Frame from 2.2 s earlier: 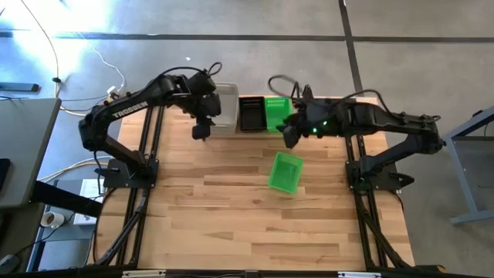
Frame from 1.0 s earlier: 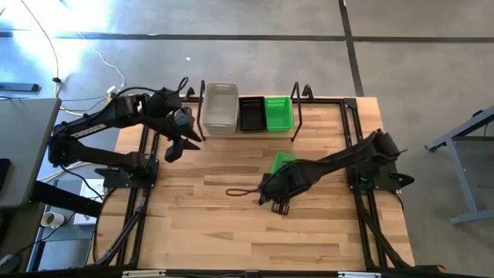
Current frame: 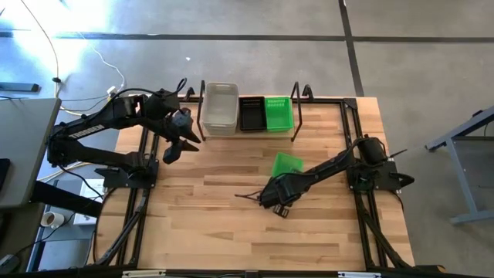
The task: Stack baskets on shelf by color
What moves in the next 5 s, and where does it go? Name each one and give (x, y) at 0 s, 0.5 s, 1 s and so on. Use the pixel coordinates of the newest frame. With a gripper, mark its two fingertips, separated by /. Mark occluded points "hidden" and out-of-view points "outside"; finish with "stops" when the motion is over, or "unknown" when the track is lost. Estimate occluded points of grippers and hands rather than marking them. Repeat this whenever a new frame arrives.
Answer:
green plastic basket: (286, 172) (277, 166) (269, 161) (276, 118) (279, 110) (279, 103) (279, 105) (279, 109) (279, 112) stops
robot's left gripper: (200, 143)/(198, 150) (200, 143)/(199, 150) (200, 143)/(199, 150) (200, 143)/(199, 150) (201, 136)/(201, 143) (203, 133)/(203, 139) stops
robot's right gripper: (287, 197)/(289, 192) (279, 196)/(279, 196) (275, 182)/(275, 182) (282, 141)/(282, 141) (288, 128)/(288, 128) (289, 118)/(289, 118) (288, 122)/(288, 122) (289, 126)/(289, 126) (289, 126)/(289, 126) (289, 129)/(289, 124) (287, 124)/(289, 118)

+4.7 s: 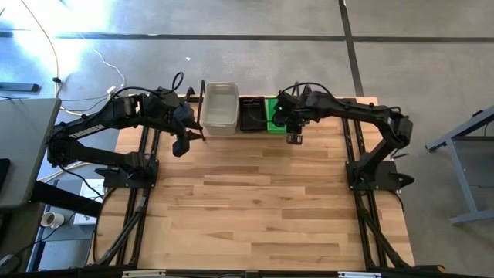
robot's left gripper: (202, 129)/(203, 136) (204, 133)/(204, 140) (198, 141)/(197, 148) (186, 148)/(185, 155) (190, 150)/(190, 156) (196, 151)/(196, 157) stops
robot's right gripper: (289, 128)/(290, 122) (286, 126)/(288, 120) (270, 135)/(273, 130) (262, 142)/(265, 136) (282, 130)/(285, 124) (326, 120)/(330, 114) (326, 138)/(327, 132) (316, 148)/(317, 142) (311, 151)/(312, 146) stops

